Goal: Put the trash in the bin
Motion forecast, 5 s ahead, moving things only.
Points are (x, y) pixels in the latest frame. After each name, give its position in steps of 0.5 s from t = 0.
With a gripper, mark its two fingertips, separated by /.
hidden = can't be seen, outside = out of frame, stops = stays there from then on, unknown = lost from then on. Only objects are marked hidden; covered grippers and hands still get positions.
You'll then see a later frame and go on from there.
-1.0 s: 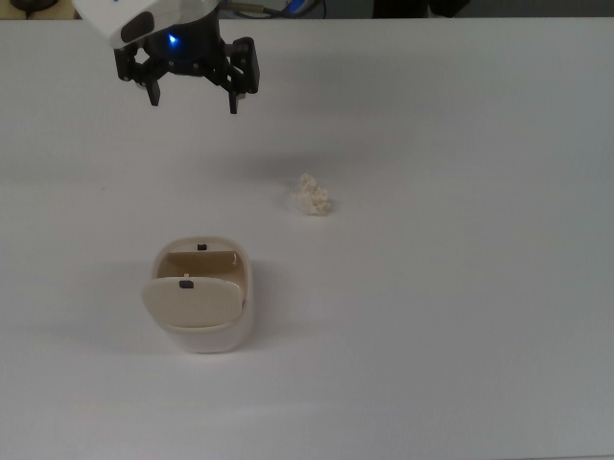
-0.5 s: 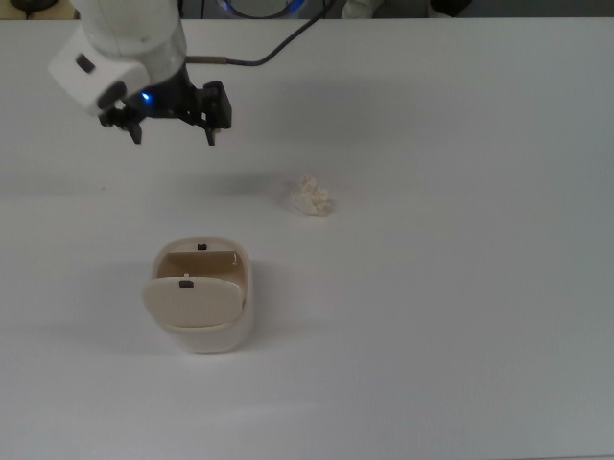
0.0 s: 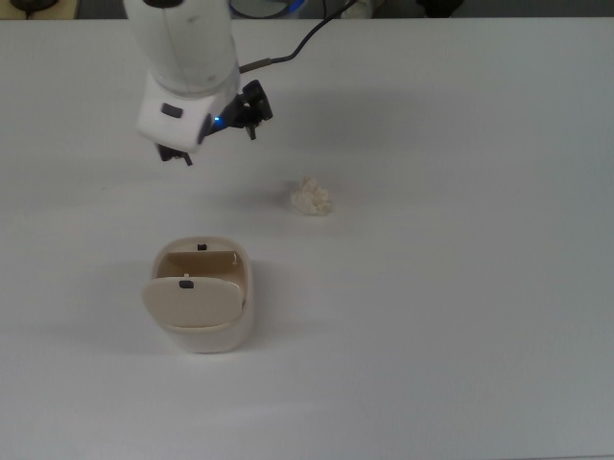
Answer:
crumpled white paper: (312, 195) (312, 195) (312, 195) (310, 196) (270, 186) (217, 195) (211, 250) (213, 276) hidden (208, 282) hidden
gripper: (186, 158)/(246, 136) (279, 169)/(323, 137) (290, 197)/(338, 177) (286, 201)/(316, 189) (268, 197)/(282, 193) (200, 182)/(213, 181) (198, 252)/(212, 253) (180, 260)/(229, 262) (164, 198)/(236, 204) (160, 108)/(231, 116) (151, 45)/(223, 56)

